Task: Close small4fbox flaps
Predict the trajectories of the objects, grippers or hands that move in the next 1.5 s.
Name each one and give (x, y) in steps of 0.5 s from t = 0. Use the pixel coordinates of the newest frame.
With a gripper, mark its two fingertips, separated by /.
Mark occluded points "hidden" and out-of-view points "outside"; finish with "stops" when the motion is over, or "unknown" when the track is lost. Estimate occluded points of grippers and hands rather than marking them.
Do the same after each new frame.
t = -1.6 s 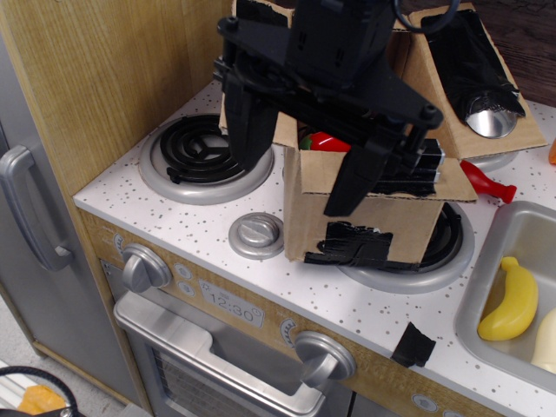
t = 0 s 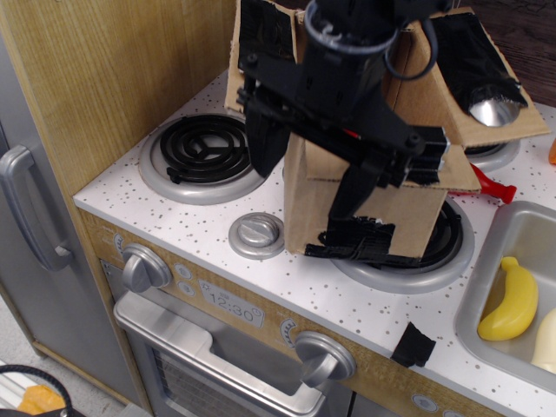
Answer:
black robot gripper: (263, 175)/(339, 219) (271, 127)/(345, 176) (270, 80)/(341, 129) (272, 63)/(337, 112)

